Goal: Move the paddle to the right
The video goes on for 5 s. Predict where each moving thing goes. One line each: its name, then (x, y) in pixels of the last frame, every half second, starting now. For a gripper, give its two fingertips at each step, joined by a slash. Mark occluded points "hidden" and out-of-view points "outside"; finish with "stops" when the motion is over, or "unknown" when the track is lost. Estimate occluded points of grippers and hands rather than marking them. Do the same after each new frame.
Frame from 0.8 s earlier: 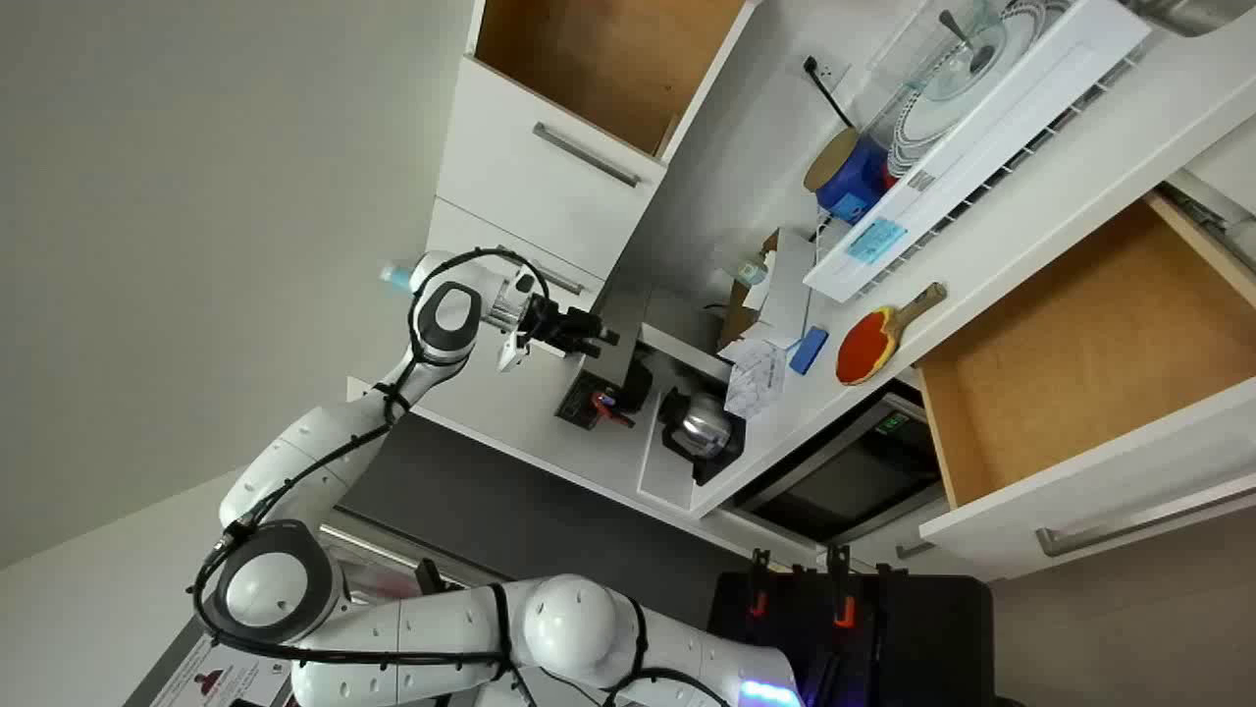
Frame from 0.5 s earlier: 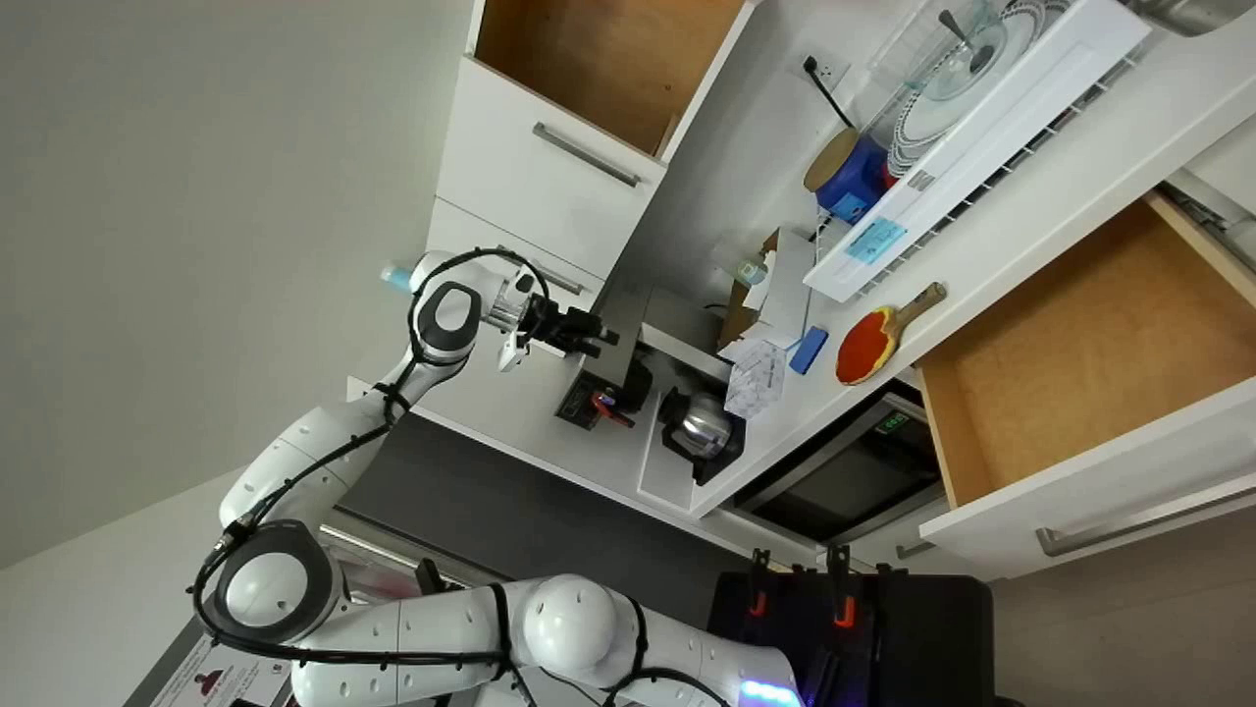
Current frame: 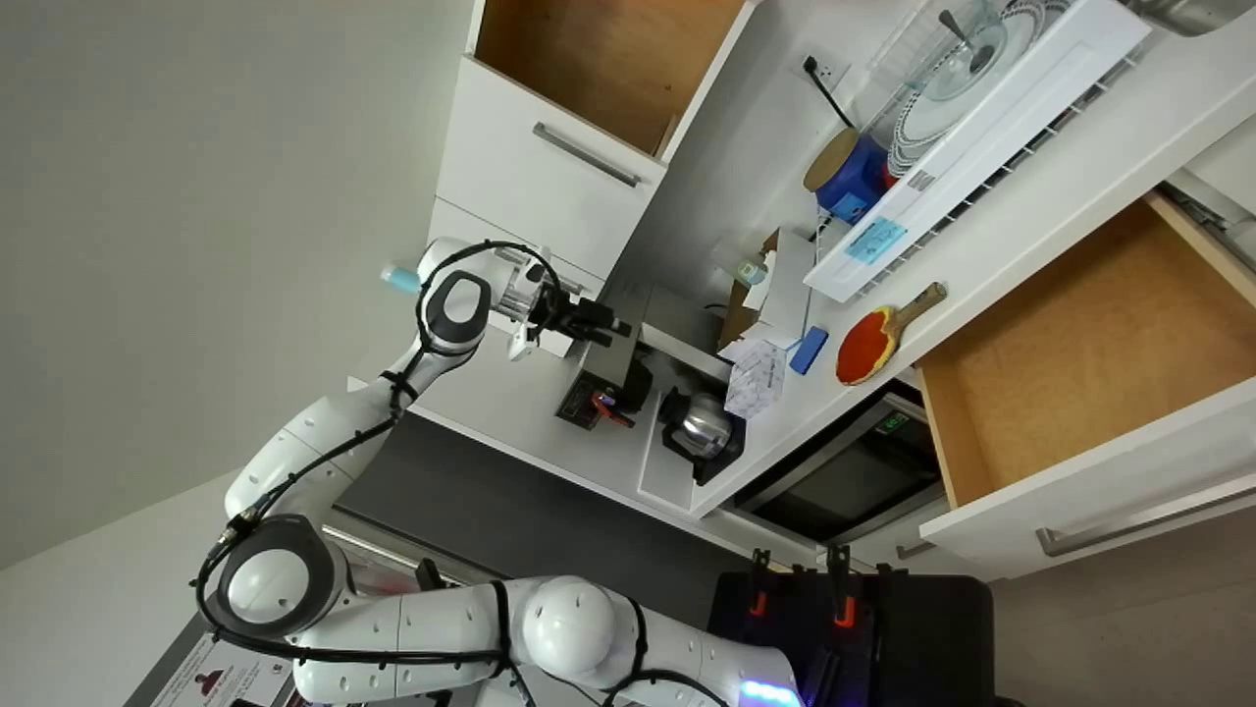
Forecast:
gripper: (629, 331)/(611, 342) (708, 298)/(686, 296) (785, 295)/(763, 283) (788, 294)/(766, 282) (822, 291)/(805, 270) (867, 309)/(859, 279) (874, 310)/(867, 279) (886, 322)/(879, 292) (896, 323)/(888, 295) (905, 319)/(901, 291) (914, 312)/(911, 291)

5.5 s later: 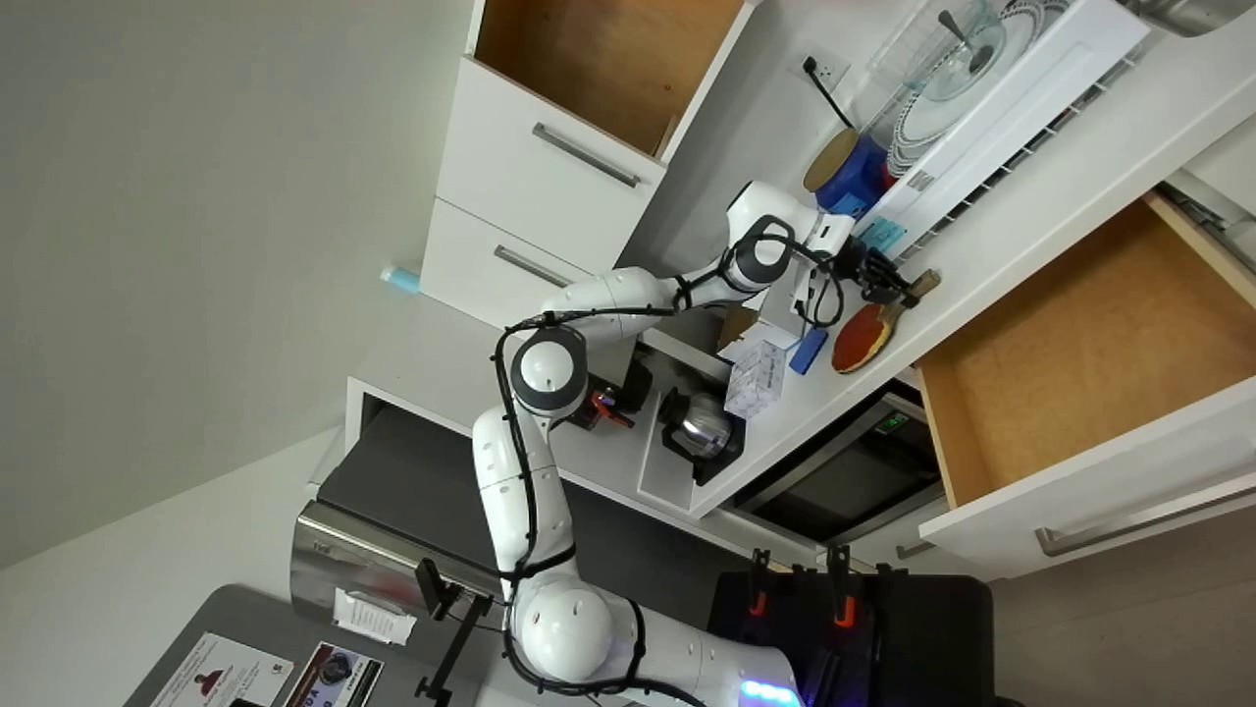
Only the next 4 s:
red table tennis paddle: (877, 328) (888, 314) (901, 300) (927, 280) (943, 250) (956, 243) (962, 243) stops
gripper: (913, 302)/(912, 293) (918, 293)/(917, 284) (941, 275)/(941, 264) (974, 252)/(974, 239) (990, 218)/(988, 205) (1007, 211)/(1004, 199) (1009, 213)/(1005, 202) (1008, 224)/(1000, 198) (995, 220)/(979, 191)

